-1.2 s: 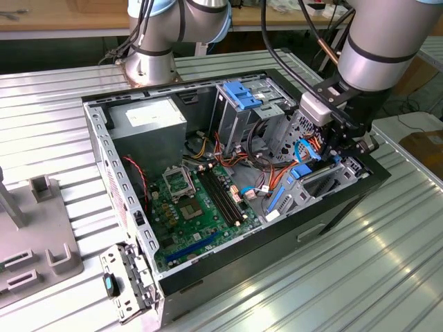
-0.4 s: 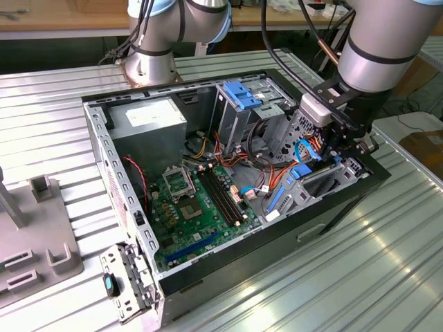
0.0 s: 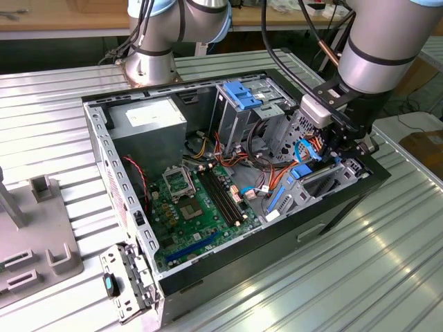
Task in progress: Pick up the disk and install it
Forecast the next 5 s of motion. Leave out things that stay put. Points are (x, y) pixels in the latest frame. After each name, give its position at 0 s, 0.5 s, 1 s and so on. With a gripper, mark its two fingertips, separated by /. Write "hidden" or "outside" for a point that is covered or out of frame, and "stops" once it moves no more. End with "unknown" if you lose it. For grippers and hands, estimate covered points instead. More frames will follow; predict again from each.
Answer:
gripper: (327, 153)/(329, 155) (326, 154)/(328, 157) (326, 155)/(328, 157) (326, 155)/(328, 157) (326, 155)/(328, 157) (325, 155)/(328, 157) (325, 155)/(328, 158) (321, 150)/(333, 162) (324, 145)/(337, 157) (328, 140)/(340, 153) (328, 141)/(340, 153)

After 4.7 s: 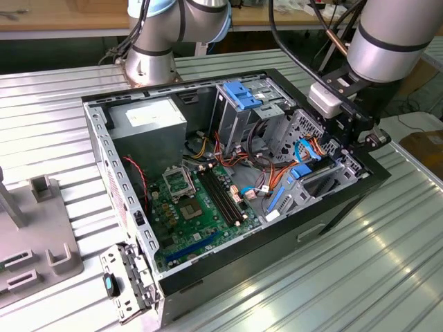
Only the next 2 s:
gripper: (329, 140)/(341, 153) (328, 141)/(340, 153) (323, 144)/(335, 157) (319, 146)/(330, 159) (316, 147)/(327, 160)

